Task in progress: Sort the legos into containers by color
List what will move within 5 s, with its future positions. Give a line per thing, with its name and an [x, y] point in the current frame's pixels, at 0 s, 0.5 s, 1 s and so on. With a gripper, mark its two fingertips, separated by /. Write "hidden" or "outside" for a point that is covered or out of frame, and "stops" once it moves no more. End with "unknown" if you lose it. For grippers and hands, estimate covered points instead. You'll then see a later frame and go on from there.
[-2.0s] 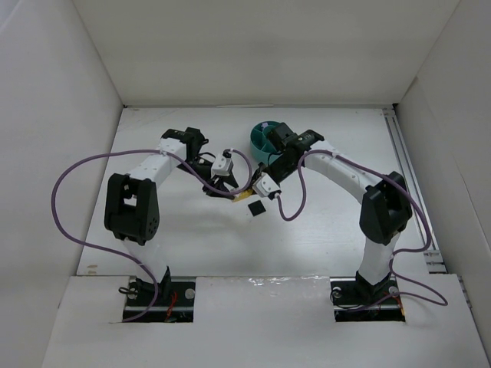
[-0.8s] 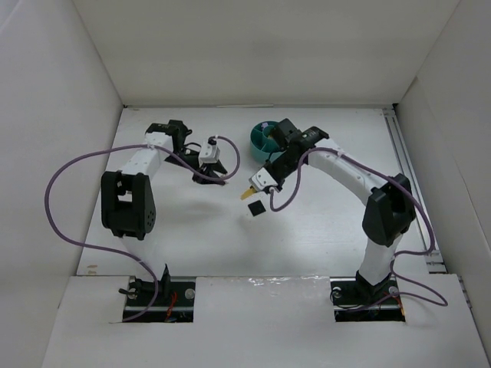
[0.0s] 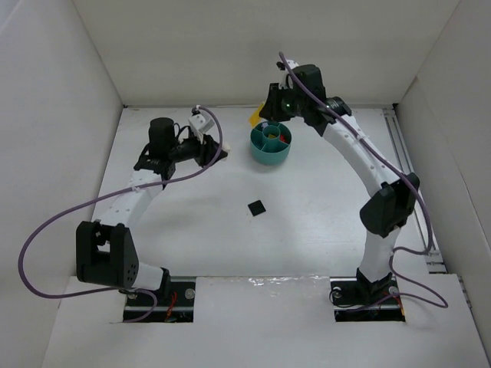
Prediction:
yellow lego plate: [257, 116] [264, 119] [268, 125] [274, 132] stops
white lego brick: [226, 149] [225, 144] [224, 144] [228, 143] [242, 135] [256, 128] [259, 135] [259, 135] [257, 144] [257, 145] hidden
robot's left gripper: [222, 147]/[227, 152] [221, 144]/[226, 148] [221, 144]/[226, 148] [224, 144]/[229, 148] [241, 131]/[246, 134] [253, 125]/[257, 128] [257, 131]/[260, 134] [257, 129]/[261, 132] [254, 125]/[263, 131] [198, 91]/[213, 99] [184, 117]/[204, 126]
robot's right gripper: [261, 113]/[264, 113] [270, 113]/[273, 114] [274, 118]/[277, 118] [273, 124]/[281, 124] [271, 124]/[285, 125] [276, 129]/[289, 130] [279, 129]/[292, 130] [278, 135]/[289, 135] [279, 154]/[290, 152] [259, 195]/[265, 177] [263, 204]/[256, 185]

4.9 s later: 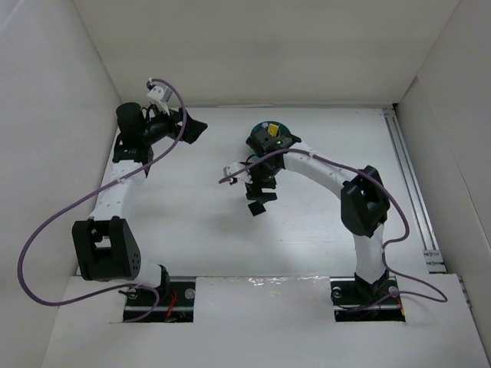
black square lego plate: [256, 208] [256, 208] [256, 208] [256, 208] [256, 208] [254, 208] [247, 199] [239, 175] [235, 170] [230, 166] [232, 161]
robot's left gripper: [186, 115]/[206, 124] [172, 121]/[194, 127] [171, 119]/[193, 125] [172, 119]/[194, 124] [172, 118]/[194, 124] [172, 118]/[194, 123] [174, 140]/[193, 141] [200, 154]/[207, 154] [221, 160]/[227, 163] [225, 164]/[228, 165] [227, 161]/[228, 161]
robot's right gripper: [261, 203]/[256, 183] [265, 214]/[255, 195] [260, 215]/[252, 197] [259, 216]/[252, 197] [259, 217]/[253, 200] [256, 214]/[253, 202] [244, 206]/[246, 195] [233, 174]/[239, 163] [232, 173]/[239, 162] [227, 172]/[235, 161] [227, 172]/[237, 160]

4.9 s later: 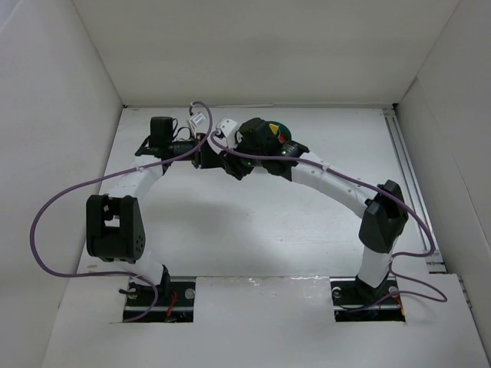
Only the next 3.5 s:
black square lego plate: [228, 165] [243, 150] [259, 135] [260, 139] [265, 143] [270, 144] [269, 146] hidden
robot's left gripper: [227, 163]/[228, 163] [228, 147]/[229, 147] [261, 131]/[262, 132] [259, 137]/[260, 138] [266, 141]/[267, 142] [271, 140]/[271, 141] [270, 133]/[274, 144] [226, 103]/[245, 119]
robot's right gripper: [227, 170]/[235, 159] [257, 162]/[274, 153] [291, 137]/[309, 140] [293, 136]/[310, 140] [293, 136]/[310, 140] [292, 135]/[310, 140] [296, 133]/[314, 139] [311, 130]/[330, 139]

